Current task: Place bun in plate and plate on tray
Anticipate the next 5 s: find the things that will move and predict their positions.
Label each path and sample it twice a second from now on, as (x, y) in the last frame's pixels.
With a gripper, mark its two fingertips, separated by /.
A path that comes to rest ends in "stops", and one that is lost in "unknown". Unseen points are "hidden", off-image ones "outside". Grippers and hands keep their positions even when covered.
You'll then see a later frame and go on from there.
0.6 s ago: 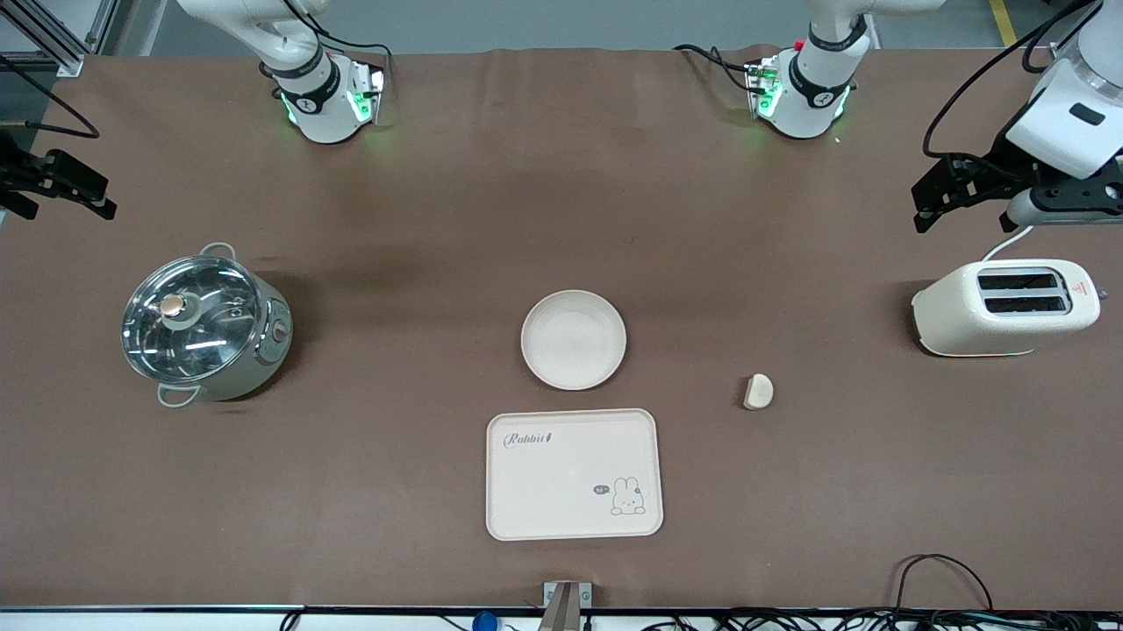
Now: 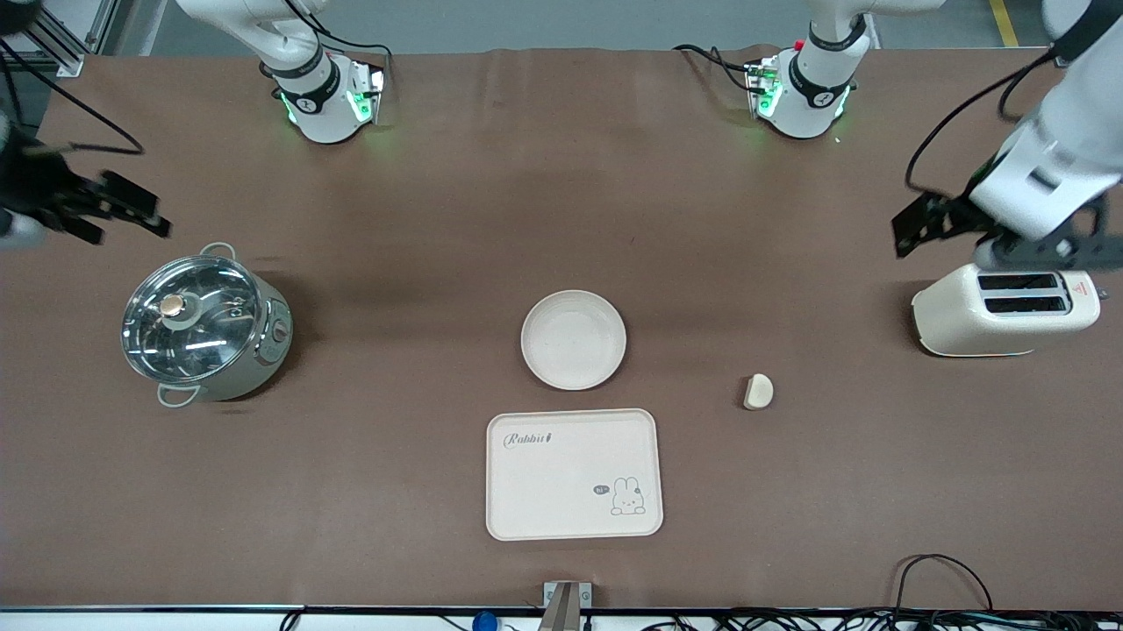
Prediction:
small white bun: (758, 391) hidden hidden hidden hidden hidden hidden hidden (588, 375) (586, 428) (558, 477)
round cream plate: (574, 338) (574, 338) (574, 338) (574, 338) (574, 338) (574, 338) (574, 338) (576, 351) (579, 356) (577, 407) (550, 456)
robot's left gripper: (901, 251)/(976, 251) (772, 368)/(826, 372) (733, 390)/(777, 398) (737, 392)/(753, 395) (668, 383)/(679, 383) (593, 351)/(604, 349) (577, 353)/(592, 349) (566, 360)/(610, 350) (689, 380)/(743, 380) (912, 333)/(989, 334) (954, 266)/(1033, 264)
robot's right gripper: (103, 237)/(165, 231) (259, 324)/(312, 317) (346, 347)/(393, 342) (435, 325)/(478, 320) (492, 311)/(534, 309) (503, 329)/(542, 334) (515, 341)/(539, 344) (528, 344)/(530, 344) (528, 351)/(530, 351) (522, 408)/(524, 408) (495, 456)/(497, 456)

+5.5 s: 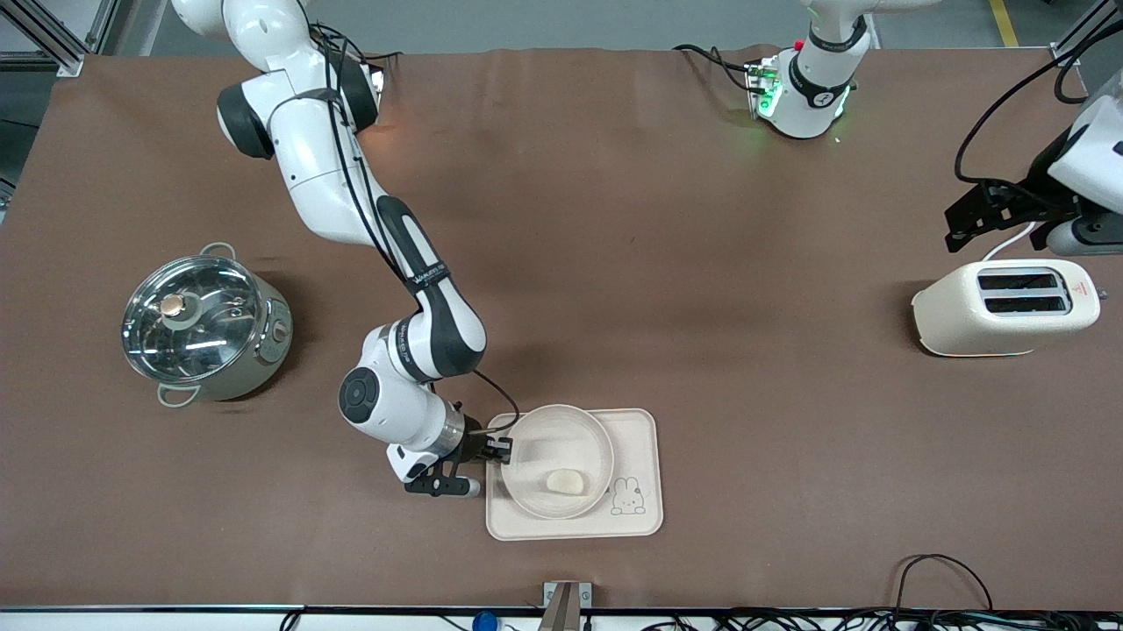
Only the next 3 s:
robot's left gripper: (953, 246)/(1031, 244) (954, 243)/(1033, 243) (964, 243)/(1045, 242) (964, 247)/(1043, 245) (968, 247)/(1047, 246) stops
robot's right gripper: (504, 460)/(506, 460) (493, 464)/(518, 464) (493, 441)/(533, 441) (504, 422)/(545, 422) (428, 423)/(475, 419) (225, 380)/(284, 377) (62, 254)/(129, 255)

